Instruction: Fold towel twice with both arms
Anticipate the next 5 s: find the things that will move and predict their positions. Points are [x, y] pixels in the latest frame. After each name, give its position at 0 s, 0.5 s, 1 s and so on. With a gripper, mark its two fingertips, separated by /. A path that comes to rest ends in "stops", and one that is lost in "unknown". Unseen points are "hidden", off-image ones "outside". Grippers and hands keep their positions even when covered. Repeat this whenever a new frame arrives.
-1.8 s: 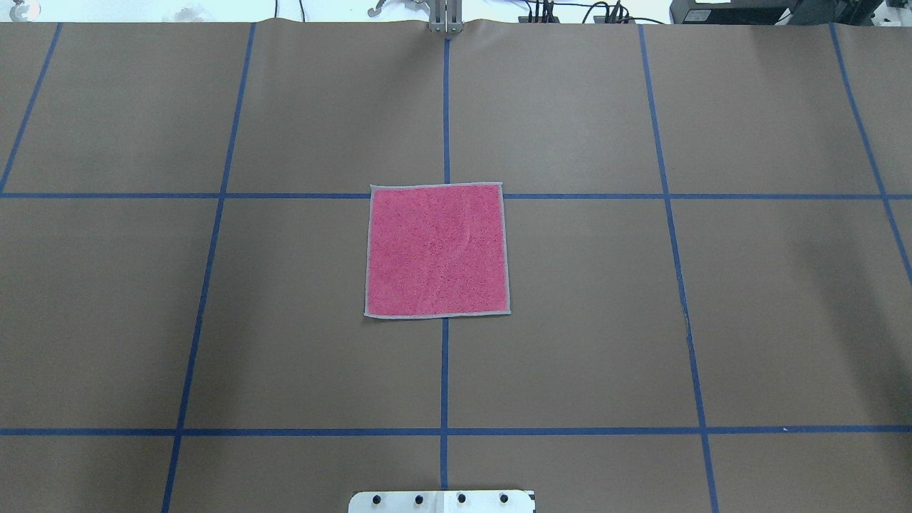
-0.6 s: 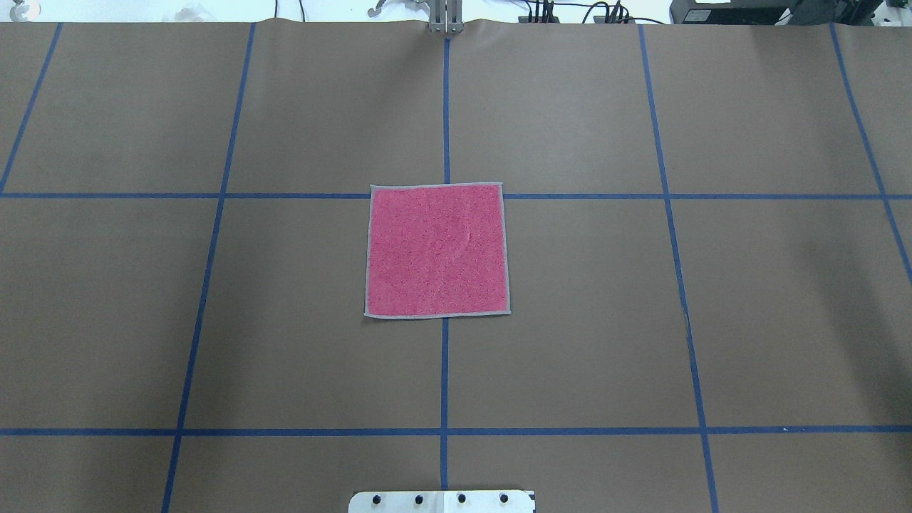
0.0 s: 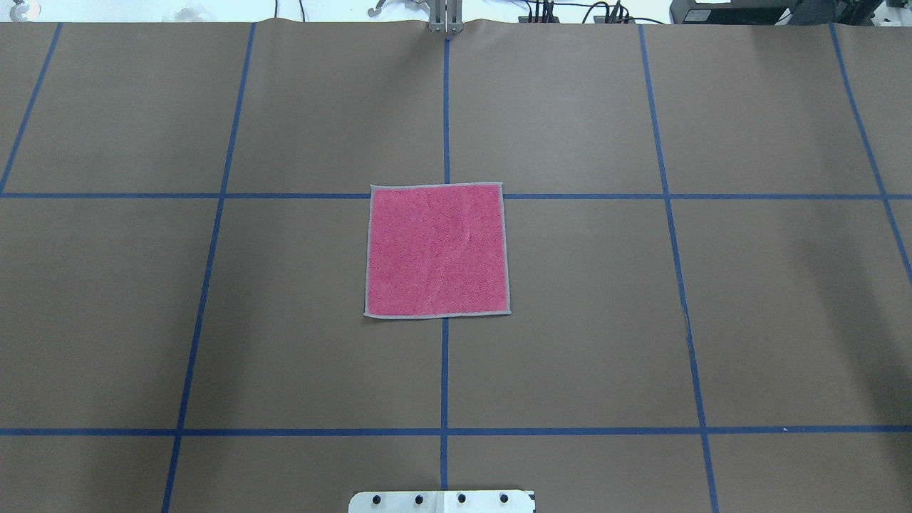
robot's left gripper: outside outside outside outside outside outside [16, 188]/[72, 170] [91, 199]/[146, 177] [172, 223]/[227, 200] [225, 240]/[278, 215] [226, 241]/[280, 216]
robot's right gripper: outside outside [822, 229]/[870, 240] [732, 232]/[780, 243] [610, 246]/[659, 265] [503, 269]/[553, 286] [465, 278]/[514, 295] [461, 269]/[511, 286] [473, 265]/[521, 288] [476, 285]/[522, 305] [483, 296]/[514, 309]

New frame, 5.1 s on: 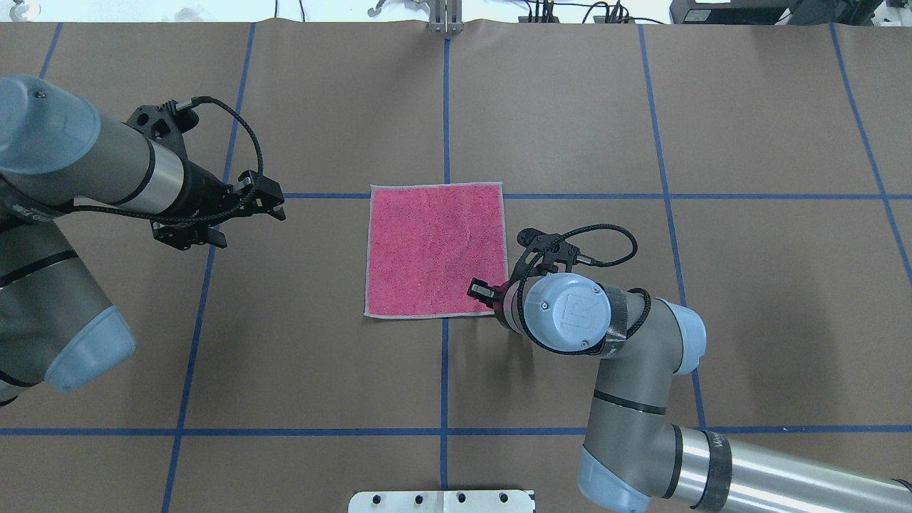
pink and grey towel: [437, 251] [437, 251] [438, 251] [440, 251] [444, 255] [448, 258] stops
robot's left gripper: [226, 241]/[280, 216] [226, 242]/[280, 217] [226, 242]/[280, 217] [230, 246]/[283, 221] [278, 273]/[330, 247] [342, 300]/[390, 271] [368, 318]/[405, 286] [378, 326]/[408, 297] [384, 330]/[407, 308] [385, 327]/[398, 314] [382, 325]/[390, 318]
robot's right gripper: [483, 296]/[514, 309] [487, 298]/[513, 309] [495, 301]/[503, 304] [499, 300]/[500, 300] [507, 299]/[508, 299] [511, 299]/[512, 300] stops

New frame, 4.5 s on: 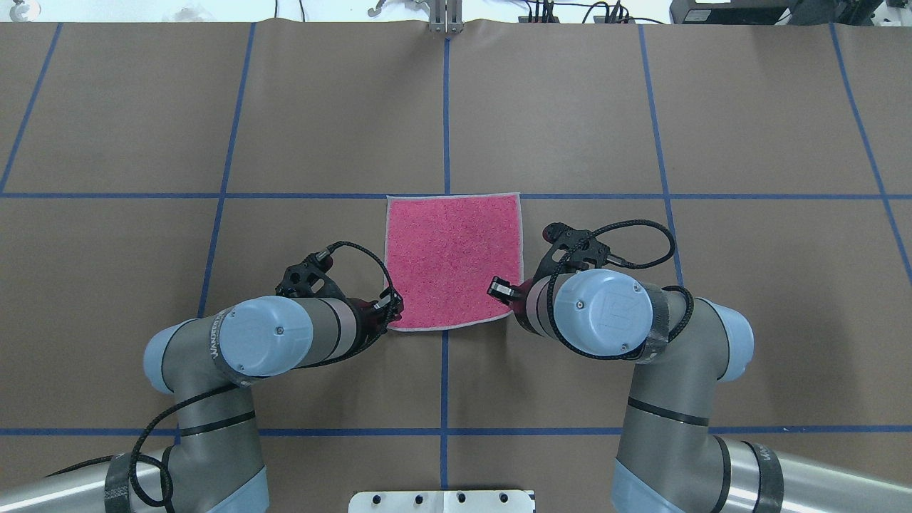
pink and grey towel: [453, 262] [455, 258] [456, 254] [457, 250] [457, 238] [457, 231] stops
robot's left gripper: [385, 327]/[398, 314] [382, 325]/[390, 318] [390, 321]/[390, 321] [395, 296]/[395, 296] [383, 239]/[383, 239] [388, 210]/[388, 210] [387, 210]/[387, 210] [385, 203]/[385, 203] [371, 188]/[395, 156] [370, 180]/[401, 138] [368, 177]/[400, 134]
robot's right gripper: [514, 303]/[514, 303] [514, 303]/[515, 303] [513, 302]/[514, 302] [518, 278]/[519, 278] [520, 242]/[520, 242] [509, 212]/[510, 213] [506, 198]/[508, 200] [499, 172]/[522, 194] [497, 156]/[535, 191] [505, 185]/[543, 219] [502, 213]/[539, 244]

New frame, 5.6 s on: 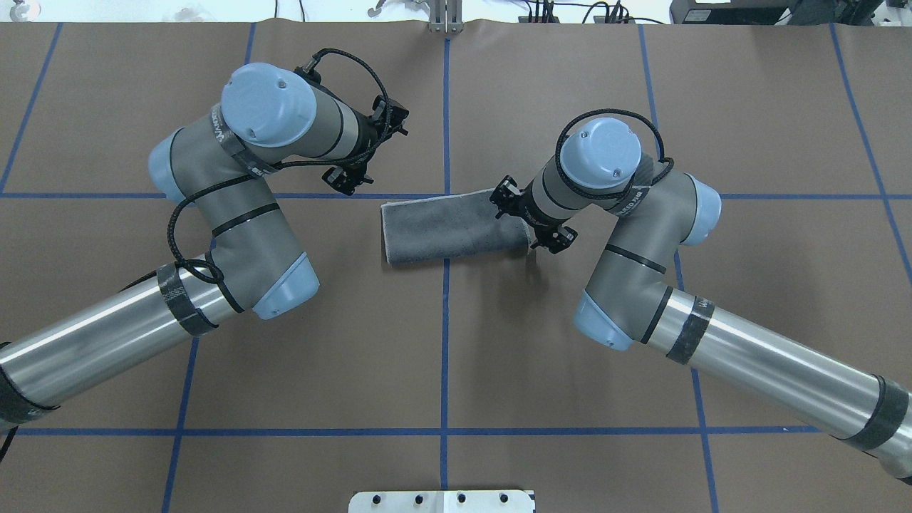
pink and grey towel: [456, 227] [455, 225] [455, 225] [455, 225] [455, 225] [455, 225] [456, 225] [456, 226] [457, 235] [454, 259] [453, 283]
robot's right gripper: [501, 216]/[533, 244] [514, 219]/[525, 229] [528, 223]/[538, 233] [530, 230]/[541, 241] [519, 224]/[550, 256] [513, 225]/[539, 252] [526, 228]/[531, 233] [528, 227]/[529, 228] [529, 246]/[530, 247] [512, 303]/[512, 304] [476, 351]/[476, 351]

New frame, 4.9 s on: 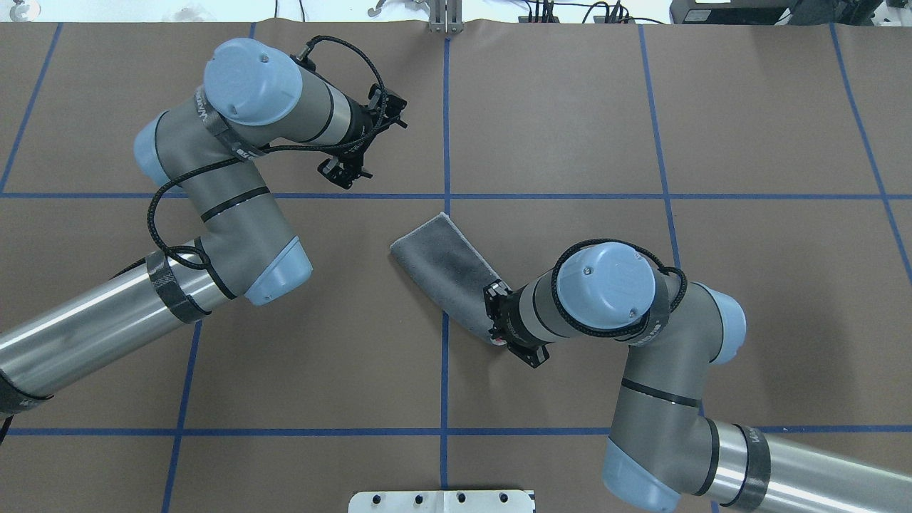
pink and grey towel: [453, 281] [450, 292] [446, 304] stops
robot's left gripper: [367, 172]/[399, 127] [366, 175]/[398, 130] [365, 176]/[397, 132] [364, 189]/[397, 146] [370, 253]/[404, 213] [387, 337]/[420, 301] [411, 384]/[437, 353] [420, 391]/[442, 366] [422, 384]/[438, 366] [431, 376]/[432, 375] [438, 353]/[439, 352]
robot's right gripper: [481, 346]/[482, 346] [452, 364]/[453, 364] [439, 358]/[442, 362] [452, 296]/[473, 333] [485, 237]/[515, 288] [499, 218]/[529, 268] [504, 221]/[534, 271] [506, 224]/[536, 274] [506, 228]/[537, 278] [509, 234]/[540, 283] [510, 235]/[541, 284]

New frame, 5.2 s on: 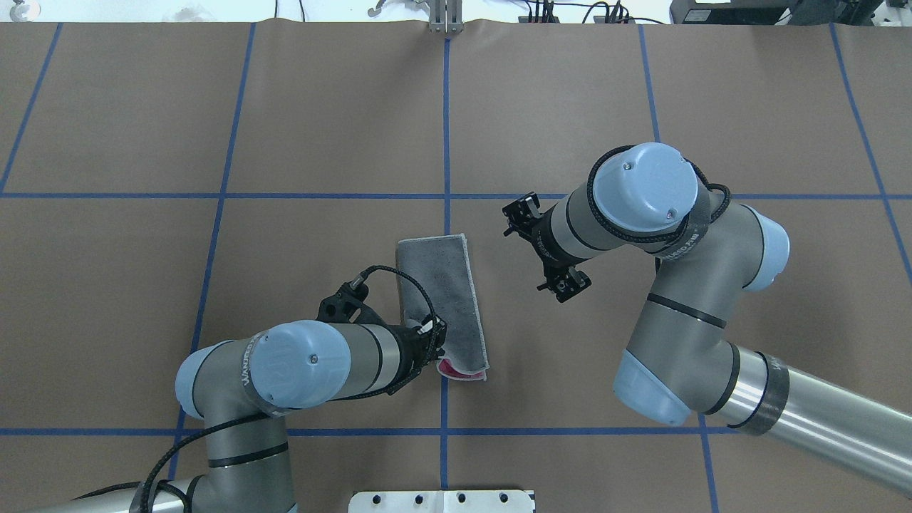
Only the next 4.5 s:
pink and grey towel: [442, 306] [437, 278] [435, 263] [434, 249] [434, 236] [435, 226] [437, 217] stops
robot's left gripper: [437, 329]/[438, 328] [425, 283]/[425, 283] [431, 249]/[432, 248] [427, 214]/[427, 214] [430, 199]/[430, 198] [442, 182]/[442, 181] [447, 175]/[459, 154] [421, 166]/[447, 119] [353, 169]/[381, 122] [308, 190]/[337, 140]
robot's right gripper: [511, 234]/[542, 283] [516, 233]/[547, 282] [522, 235]/[553, 283] [523, 236]/[555, 283] [524, 235]/[555, 283] [525, 235]/[557, 283] [530, 235]/[562, 283] [518, 237]/[549, 284] [471, 221]/[502, 265] [435, 233]/[471, 268]

